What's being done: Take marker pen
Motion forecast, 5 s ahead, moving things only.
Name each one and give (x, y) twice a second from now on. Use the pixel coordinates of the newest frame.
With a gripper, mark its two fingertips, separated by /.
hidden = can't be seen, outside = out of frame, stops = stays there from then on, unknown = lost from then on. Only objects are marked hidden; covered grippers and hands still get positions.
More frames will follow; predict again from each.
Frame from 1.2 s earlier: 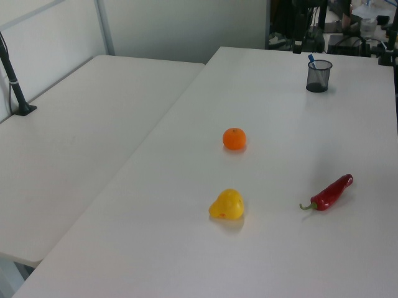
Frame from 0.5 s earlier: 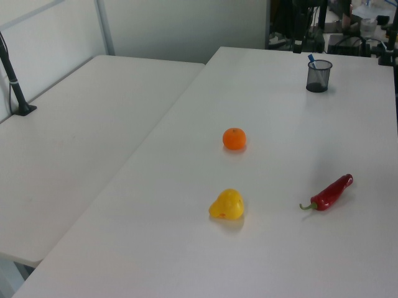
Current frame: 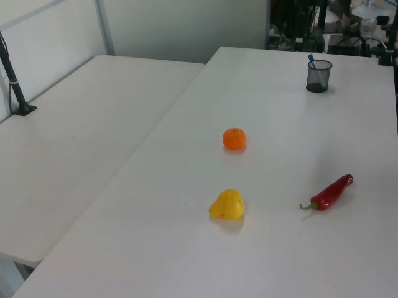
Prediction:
blue and white marker pen: (318, 71) (318, 71) (318, 71) (318, 71) (318, 71) (318, 71) (318, 71) (318, 71) (319, 68) (320, 55) (320, 35)
black robot gripper: (298, 49)/(302, 43) (292, 48)/(297, 42) (289, 49)/(294, 43) (286, 49)/(291, 42) (290, 46)/(295, 40) (297, 42)/(302, 37) (303, 51)/(308, 45) (309, 59)/(312, 55) (310, 55)/(312, 53) (311, 40)/(313, 38) (311, 20)/(313, 18)

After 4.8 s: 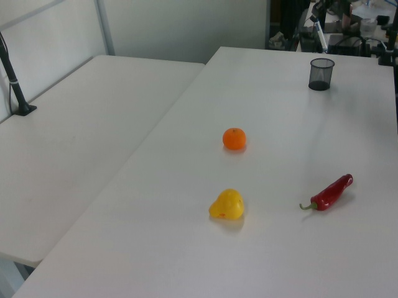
blue and white marker pen: (321, 35) (315, 42) (306, 74) (297, 113) (291, 142) (284, 160) (281, 163) stops
black robot gripper: (313, 20)/(315, 18) (306, 26)/(308, 24) (292, 59)/(294, 57) (280, 101)/(282, 99) (272, 132)/(274, 129) (265, 151)/(267, 147) (263, 152)/(267, 144) (268, 134)/(273, 123) (292, 87)/(297, 78) (303, 52)/(308, 45) (301, 37)/(306, 32)

